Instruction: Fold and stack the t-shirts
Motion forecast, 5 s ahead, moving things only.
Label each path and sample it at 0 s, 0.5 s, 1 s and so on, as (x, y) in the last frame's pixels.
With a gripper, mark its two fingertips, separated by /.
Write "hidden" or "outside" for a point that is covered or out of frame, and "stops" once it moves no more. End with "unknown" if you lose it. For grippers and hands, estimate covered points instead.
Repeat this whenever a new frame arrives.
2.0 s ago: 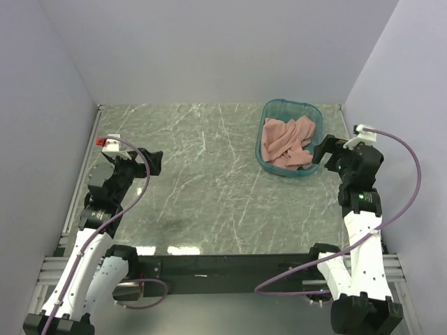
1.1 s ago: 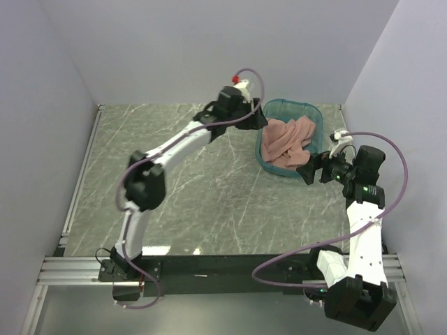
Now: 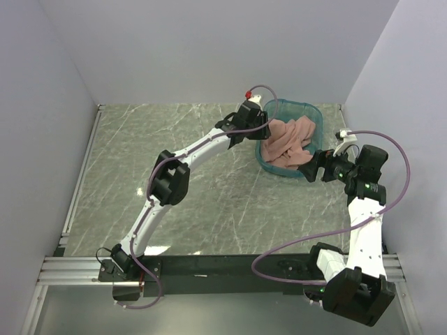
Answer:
pink printed t-shirt: (286, 142) (286, 143) (285, 143) (280, 141) (258, 138) (217, 140) (202, 178) (197, 183) stops
robot's left gripper: (263, 135)/(270, 135) (262, 138)/(270, 138) (262, 139)/(267, 140) (266, 138)/(266, 138) (262, 77)/(262, 77) (227, 84)/(227, 84) (174, 147)/(176, 146) (164, 153)/(183, 152) (220, 176)/(233, 187) (225, 176)/(230, 180) (226, 178)/(226, 178)
robot's right gripper: (300, 166)/(318, 162) (300, 166)/(319, 162) (301, 166)/(319, 162) (302, 165)/(321, 162) (302, 165)/(320, 162) (301, 167)/(318, 162) (296, 171)/(312, 164) (276, 190)/(286, 174) (278, 190)/(289, 174) stops

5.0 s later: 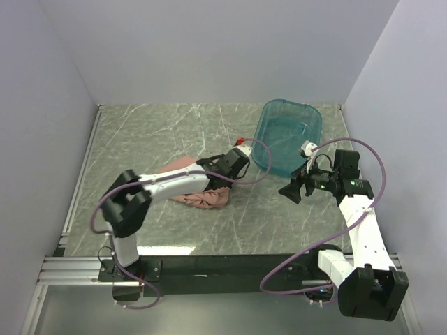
pink printed t-shirt: (196, 183) (193, 175) (191, 178) (192, 178) (206, 159) (219, 142) (201, 176) (190, 198) stops
robot's left gripper: (225, 176)/(225, 176) (177, 135)/(177, 135) (172, 139)/(172, 139) (170, 145)/(170, 145) (169, 145)/(169, 145) (160, 146)/(160, 146) (138, 197)/(142, 193) (136, 189)/(156, 180) (147, 173)/(171, 176) (136, 170)/(162, 171) (136, 170)/(162, 171)
robot's right gripper: (279, 190)/(291, 175) (266, 191)/(273, 172) (222, 168)/(226, 147) (205, 174)/(208, 165) (231, 108)/(231, 108) (246, 69)/(246, 69) (158, 148)/(170, 133) (227, 130)/(242, 114) (265, 148)/(282, 145) (244, 130)/(262, 130) (256, 139)/(264, 138)

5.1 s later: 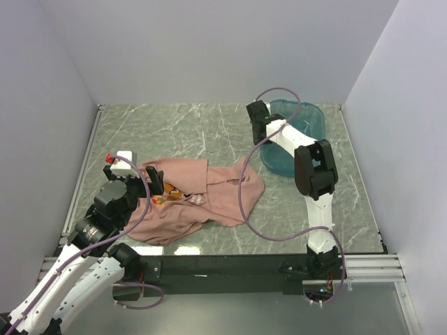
teal plastic bin: (293, 138) (319, 133) (331, 132) stops
robot's left gripper: (136, 170)/(162, 171) (136, 170)/(162, 171) (140, 170)/(166, 171) (160, 168)/(182, 179) (186, 154)/(200, 165) (195, 157)/(208, 157) (203, 162)/(208, 162) (204, 160)/(204, 160) (173, 138)/(173, 138) (139, 132)/(139, 132) (120, 133)/(120, 133)
robot's right gripper: (262, 143)/(266, 143) (292, 139)/(294, 139) (302, 138)/(311, 136) (296, 121)/(312, 113) (251, 168)/(258, 156) (260, 162)/(268, 155) (260, 162)/(268, 154) (260, 163)/(268, 156) (253, 171)/(259, 162) (241, 176)/(247, 166) (242, 163)/(249, 154)

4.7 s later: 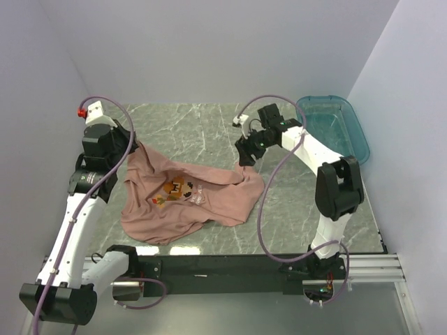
pink printed t-shirt: (185, 196) (183, 195) (182, 195) (182, 195) (182, 195) (174, 174) (196, 141) (206, 198) (206, 212) (208, 188) (209, 173)
robot's left gripper: (134, 133)/(134, 133) (100, 126)/(100, 126) (100, 131)/(100, 131) (103, 133)/(103, 133) (104, 133)/(104, 133) (88, 109)/(88, 109) (11, 97)/(11, 97) (12, 96)/(12, 96) (126, 113)/(126, 113) (143, 107)/(143, 107) (144, 93)/(144, 93)
robot's right gripper: (240, 165)/(247, 155) (241, 170)/(246, 161) (225, 166)/(230, 154) (238, 159)/(238, 147) (237, 159)/(237, 159) (258, 109)/(258, 109) (362, 82)/(362, 82) (371, 96)/(371, 96) (274, 134)/(274, 134) (267, 121)/(267, 121) (275, 107)/(275, 107)

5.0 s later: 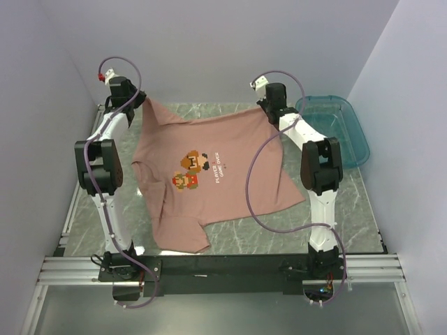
robot's left gripper: (144, 93)/(144, 93) (126, 100)/(139, 88) (155, 182)/(167, 172) (149, 204)/(160, 193) (147, 206)/(154, 198) (151, 203)/(151, 203) (141, 198)/(141, 198) (138, 223)/(142, 205) (147, 191)/(159, 179) (122, 174)/(139, 164) (120, 180)/(137, 168)
robot's right gripper: (275, 107)/(275, 107) (261, 113)/(272, 102) (267, 185)/(275, 172) (271, 186)/(280, 175) (272, 186)/(280, 175) (272, 186)/(280, 175) (272, 186)/(280, 176) (274, 186)/(283, 176) (264, 217)/(264, 201) (210, 248)/(201, 233) (196, 254)/(190, 245)

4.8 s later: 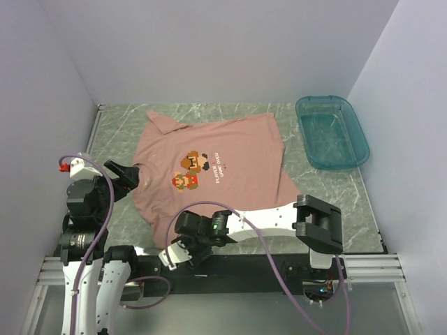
robot's left gripper: (119, 178)/(137, 167) (121, 180)/(138, 169) (129, 184)/(145, 173) (131, 184)/(146, 173) (117, 182)/(132, 168) (118, 183)/(133, 169) (119, 183)/(133, 169) (120, 179)/(134, 165) (132, 169)/(146, 158) (142, 174)/(156, 165) (143, 174)/(157, 166)
robot's right gripper: (196, 255)/(188, 244) (193, 248)/(193, 248) (206, 188)/(209, 178) (184, 202)/(184, 191) (174, 193)/(178, 184) (177, 193)/(178, 191) (175, 191)/(175, 191) (188, 253)/(185, 245) (262, 192)/(266, 183) (299, 196)/(306, 192) (299, 197)/(301, 196)

